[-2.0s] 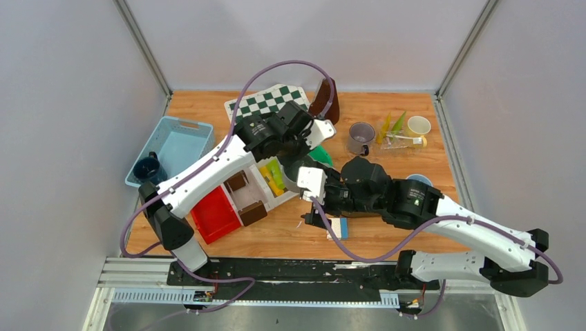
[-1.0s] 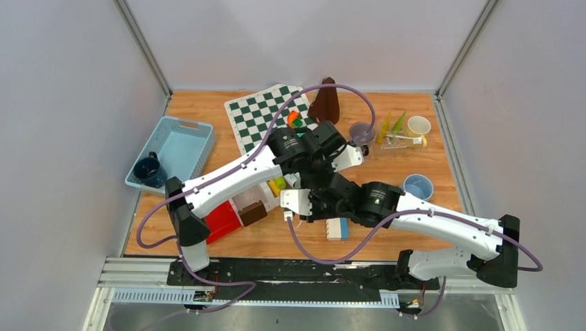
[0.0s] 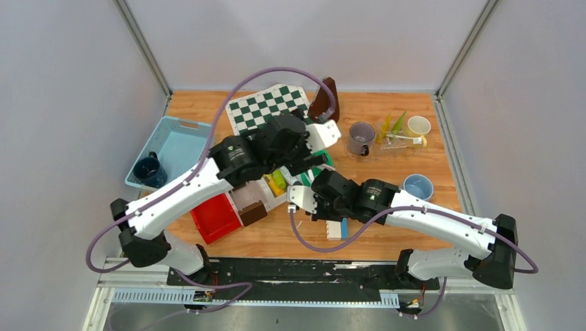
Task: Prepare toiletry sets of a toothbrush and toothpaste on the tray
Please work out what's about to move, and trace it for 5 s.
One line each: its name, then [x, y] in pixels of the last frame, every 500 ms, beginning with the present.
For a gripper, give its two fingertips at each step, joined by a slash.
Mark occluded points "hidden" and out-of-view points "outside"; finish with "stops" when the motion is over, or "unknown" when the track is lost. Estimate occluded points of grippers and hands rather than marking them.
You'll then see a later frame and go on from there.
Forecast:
robot's left gripper: [292, 128]/[307, 156] [214, 105]/[246, 119] [192, 114]/[224, 119] [181, 113]/[214, 115] stops
robot's right gripper: [323, 209]/[323, 206] [339, 189]/[341, 187] [363, 179]/[365, 179] [365, 184]/[367, 184] [365, 192]/[367, 192] [363, 192]/[370, 190] [358, 174]/[371, 177] [366, 182]/[374, 186] [370, 184]/[372, 185] stops

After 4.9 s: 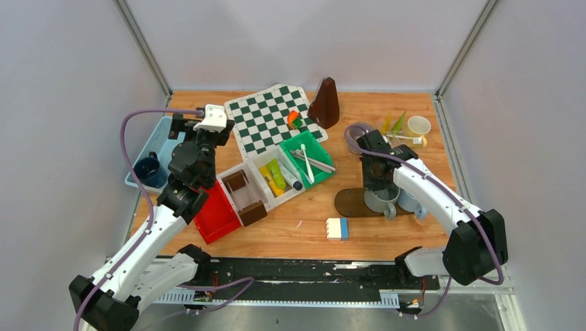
robot's left gripper: [180, 112]/[214, 116] [180, 111]/[213, 115] [180, 111]/[213, 116] [179, 111]/[212, 115] [179, 112]/[212, 116] [178, 112]/[211, 116] [183, 114]/[213, 119] [134, 156]/[161, 143] [132, 186]/[145, 165] [143, 187]/[149, 175] [138, 175]/[145, 161]
robot's right gripper: [370, 188]/[373, 188] [370, 189]/[372, 188] [371, 189]/[373, 188] [371, 189]/[373, 188] [370, 189]/[377, 188] [354, 166]/[382, 165] [380, 158]/[413, 160] [395, 169]/[427, 175] [403, 170]/[433, 177] [400, 170]/[430, 176] [395, 170]/[425, 176]

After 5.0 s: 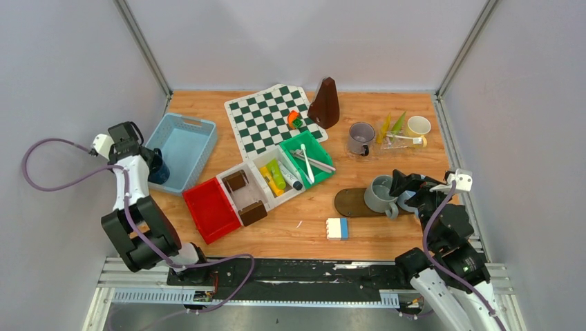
dark blue mug: [154, 169] [154, 169] [156, 167] [163, 161] [184, 130] [237, 131] [293, 156] [329, 180] [347, 193] [350, 196] [351, 199]
robot's left gripper: [138, 175]/[145, 161] [142, 176]/[147, 165] [147, 179]/[150, 172] [152, 172]/[153, 171] [168, 135]/[169, 134] [223, 125]/[225, 126] [288, 145]/[289, 146] [328, 168]/[329, 169] [348, 181]/[348, 182] [350, 185]/[350, 186] [352, 188]/[352, 190]
robot's right gripper: [395, 170]/[425, 176] [394, 170]/[424, 175] [393, 170]/[424, 175] [394, 170]/[424, 175] [397, 170]/[426, 175] [398, 170]/[428, 175] [403, 171]/[433, 176] [409, 171]/[439, 178] stops

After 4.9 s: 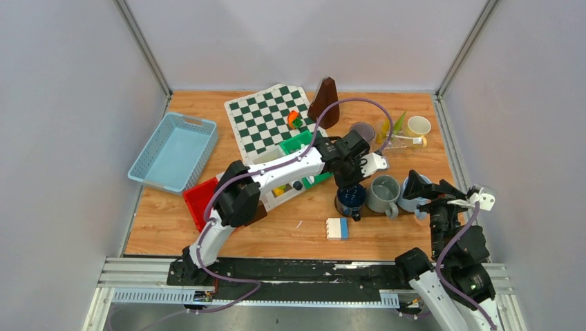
robot's left gripper: [351, 188]/[351, 190] [353, 188]/[353, 190] [356, 185]/[358, 190] [358, 186]/[359, 189] [358, 185]/[360, 189] [358, 185]/[359, 187] [358, 185]/[358, 187] [355, 176]/[357, 195] [345, 155]/[355, 180] [286, 151]/[310, 165] [250, 165]/[278, 168]
robot's right gripper: [412, 171]/[442, 179] [412, 171]/[441, 179] [412, 171]/[441, 179] [411, 171]/[441, 179] [411, 171]/[441, 179] [411, 171]/[441, 179] [411, 171]/[441, 179] [410, 171]/[440, 179] [401, 167]/[432, 171] [373, 151]/[404, 152] [330, 168]/[356, 164]

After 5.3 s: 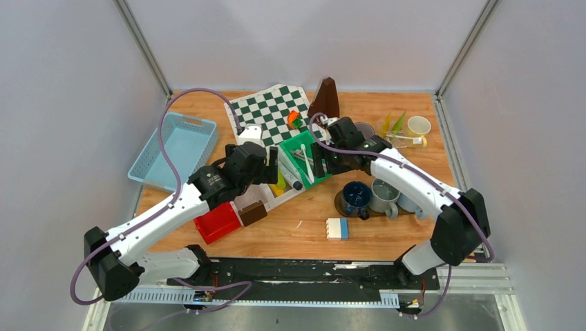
white toothpaste tube with dark cap: [288, 175] [288, 175] hidden hidden [290, 176] [292, 165] [293, 155] [295, 151] [294, 148] [291, 146] [301, 156]
robot's left gripper: [247, 167]/[275, 169] [231, 167]/[257, 164] [219, 167]/[245, 161] [221, 167]/[247, 162] [226, 166]/[251, 159] [247, 164]/[269, 155] [280, 163]/[294, 153] [301, 160]/[308, 151] [304, 157]/[307, 153] [297, 159]/[301, 159] [301, 168]/[305, 172]
robot's right gripper: [315, 173]/[334, 169] [293, 188]/[306, 181] [292, 191]/[303, 185] [294, 191]/[300, 188] [298, 184]/[305, 181] [305, 179]/[311, 175] [305, 171]/[311, 168] [303, 170]/[309, 167] [304, 170]/[310, 167] [304, 178]/[319, 171] [316, 166]/[332, 158]

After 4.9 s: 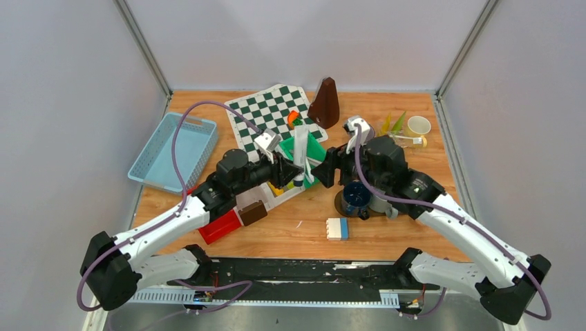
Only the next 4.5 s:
white toothpaste tube with dark cap: [299, 155] [315, 164] [324, 170] [344, 167] [397, 160] [423, 171] [421, 181] hidden [421, 190] hidden
robot's left gripper: [299, 165]/[303, 169] [314, 178]/[315, 184] [321, 182]/[321, 188] [306, 163]/[316, 185] [268, 154]/[291, 167] [261, 156]/[285, 167] [262, 156]/[286, 167] [262, 157]/[286, 168] [264, 158]/[288, 168] [262, 162]/[287, 166]
robot's right gripper: [313, 170]/[330, 162] [323, 157]/[334, 148] [323, 154]/[324, 152] [343, 152]/[344, 152] [409, 147]/[410, 147] [436, 160]/[437, 161] [444, 169]/[445, 170] [434, 172]/[442, 185] [435, 154]/[451, 178] [390, 142]/[414, 154]

